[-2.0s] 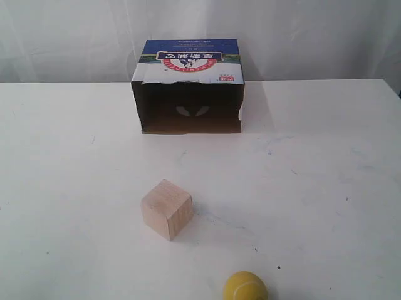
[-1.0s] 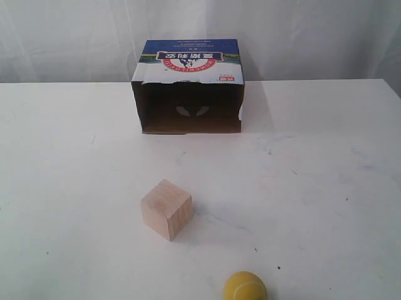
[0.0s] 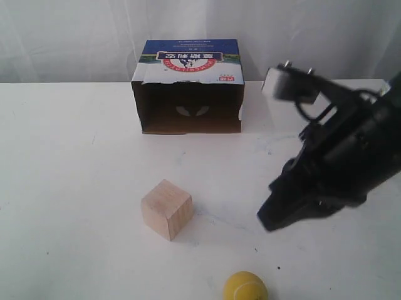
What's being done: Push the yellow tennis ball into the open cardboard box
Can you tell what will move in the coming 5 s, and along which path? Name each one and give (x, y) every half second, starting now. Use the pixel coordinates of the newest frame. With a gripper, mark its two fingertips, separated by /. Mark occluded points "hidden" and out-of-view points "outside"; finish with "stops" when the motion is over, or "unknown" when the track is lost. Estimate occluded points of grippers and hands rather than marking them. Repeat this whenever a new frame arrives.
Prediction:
yellow tennis ball: (246, 292) (245, 292) (244, 292) (241, 274) (233, 272) (232, 268) (230, 263) (231, 246) (233, 226) (236, 208) (240, 190)
robot's right gripper: (263, 223)/(263, 223) (248, 283)/(248, 283) (248, 297)/(248, 297) (239, 254)/(239, 254) (232, 238)/(232, 238) (227, 261)/(227, 261) (226, 233)/(226, 233) (213, 187)/(213, 187) (224, 209)/(224, 209) (222, 177)/(222, 177) (223, 145)/(223, 145)

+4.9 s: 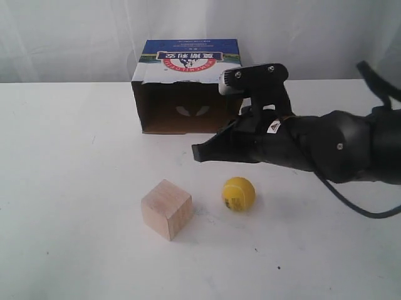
yellow tennis ball: (238, 194) (246, 174) (247, 162) (245, 159) (237, 160) (231, 158) (226, 158) (208, 160) (187, 136) hidden (187, 87)
robot's right gripper: (222, 135)/(222, 135) (272, 134)/(272, 134) (247, 141)/(247, 141) (245, 139)/(245, 139) (232, 129)/(232, 129) (228, 160)/(228, 160) (220, 132)/(220, 132) (223, 190)/(223, 190) (202, 138)/(202, 138) (228, 155)/(228, 155) outside

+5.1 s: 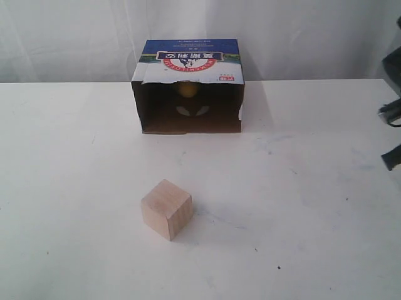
yellow tennis ball: (187, 87) (192, 94) (188, 99) (180, 99) (170, 93) (165, 87) (175, 85) (187, 85) (192, 85) (188, 83) (181, 82)

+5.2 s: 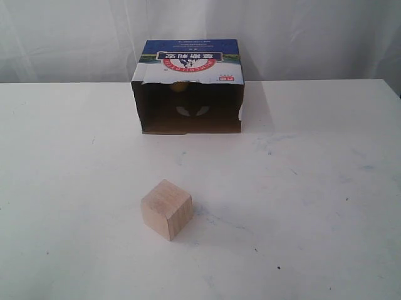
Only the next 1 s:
yellow tennis ball: (179, 81) (177, 87) (176, 92)

